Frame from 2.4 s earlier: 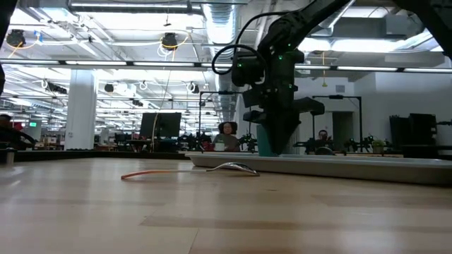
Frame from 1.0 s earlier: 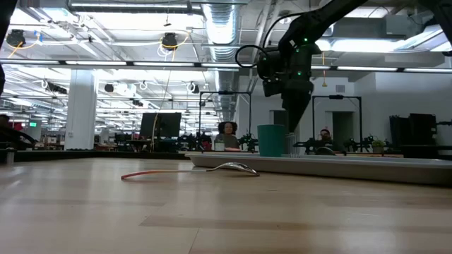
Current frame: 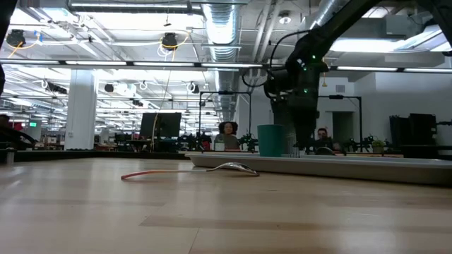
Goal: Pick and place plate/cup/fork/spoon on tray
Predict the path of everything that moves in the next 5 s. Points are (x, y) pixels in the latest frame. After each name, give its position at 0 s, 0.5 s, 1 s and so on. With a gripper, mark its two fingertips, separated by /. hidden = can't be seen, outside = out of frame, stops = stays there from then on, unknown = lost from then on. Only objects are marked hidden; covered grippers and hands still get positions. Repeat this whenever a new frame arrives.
metal fork with pale handle: (290, 156) (290, 156) (290, 156) (292, 156) (296, 156) (299, 156) (296, 155) (301, 154) (310, 153) (330, 151) (344, 152)
robot's right gripper: (299, 147)/(300, 150) (294, 152)/(295, 154) (293, 153)/(293, 153) (305, 154)/(305, 154) (306, 131)/(306, 131) (310, 152)/(313, 155) (304, 155)/(305, 157) (310, 158)/(310, 158) (329, 142)/(329, 142) (361, 140)/(361, 140) (372, 138)/(372, 138)

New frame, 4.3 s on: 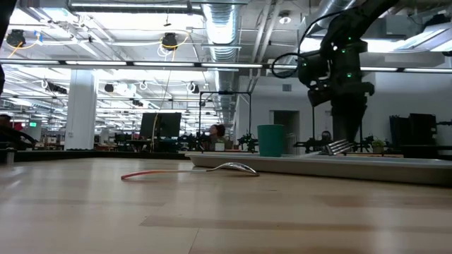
metal fork with pale handle: (324, 152) (338, 151) (354, 153) (371, 156) (378, 158) (379, 159) (379, 159) (379, 159) (378, 159) (374, 159) (369, 159)
robot's right gripper: (353, 140)/(353, 140) (367, 139)/(367, 139) (376, 137)/(376, 137) (411, 146)/(411, 146) (400, 149)/(395, 150) (381, 136)/(379, 138) (399, 135)/(406, 137) (420, 147)/(423, 146) (409, 162)/(411, 161) (400, 164)/(402, 162) (388, 156)/(391, 155)

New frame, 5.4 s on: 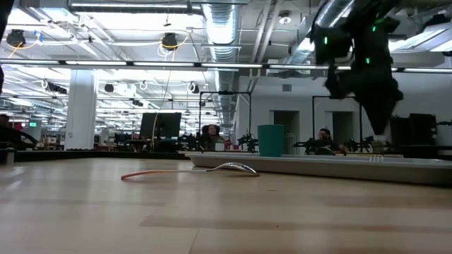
metal spoon with orange handle: (191, 171) (191, 171) (191, 171) (191, 171) (191, 171) (191, 171) (191, 171) (190, 170) (183, 158) hidden hidden
robot's left gripper: outside outside outside outside outside (217, 108)/(232, 102) (208, 143)/(221, 139) (200, 182)/(211, 185) (197, 186)/(197, 186) (253, 83)/(253, 83) outside
robot's right gripper: (379, 134)/(381, 135) (287, 63)/(281, 75) (252, 115)/(237, 122) (314, 86)/(295, 99) (400, 50)/(379, 70) (424, 27)/(400, 50) (428, 27)/(403, 49) (429, 33)/(405, 54) (428, 33)/(405, 53) (431, 11)/(406, 35) outside

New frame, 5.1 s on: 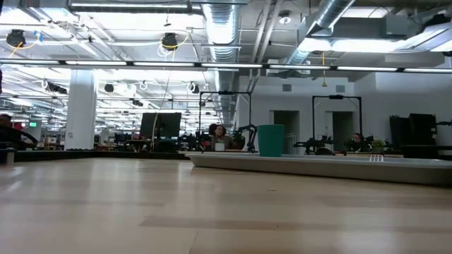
metal fork with pale handle: (368, 159) (368, 159) (368, 159) (368, 159) (368, 159) (368, 159) (368, 159) (368, 159) (368, 159) (370, 159) (378, 159)
metal spoon with orange handle: hidden hidden hidden hidden hidden hidden (410, 124) (411, 124) (415, 143) (409, 151) (416, 155)
robot's right gripper: outside outside outside outside outside (360, 1)/(360, 1) (421, 98)/(421, 98) (422, 103)/(422, 103) (420, 127)/(420, 127) (420, 142)/(420, 142) (437, 144)/(436, 144)

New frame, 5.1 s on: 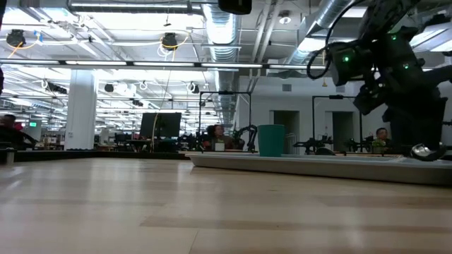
metal spoon with orange handle: (417, 156) (424, 163) stops
robot's left gripper: outside outside outside (273, 42)/(284, 22) (304, 93)/(304, 92) (292, 147)/(292, 147) (294, 160)/(294, 160) (314, 164)/(314, 164) (278, 111)/(278, 111) (238, 163)/(238, 163) (239, 166)/(239, 166)
robot's right gripper: (441, 147)/(440, 147) (438, 152)/(432, 152) (405, 75)/(401, 81) outside/(417, 11) outside outside outside outside (405, 66)/(405, 72) (364, 83)/(367, 88) (362, 124)/(366, 125)

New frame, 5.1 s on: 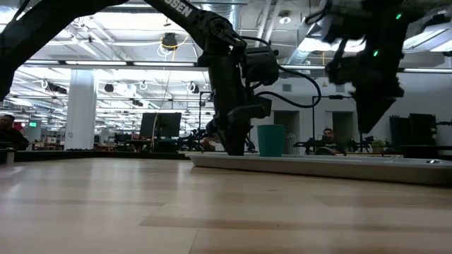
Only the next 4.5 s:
metal fork with pale handle: (379, 159) (379, 159) (379, 159) (379, 159) (383, 160) (388, 161) (391, 161) stops
robot's right gripper: (360, 132)/(364, 132) (330, 153)/(332, 152) (337, 158)/(338, 158) (316, 148)/(317, 147) (313, 166)/(314, 164) (339, 170)/(335, 168) (348, 145)/(343, 145) (446, 125)/(446, 126) (449, 155)/(451, 155) (429, 166)/(432, 166)

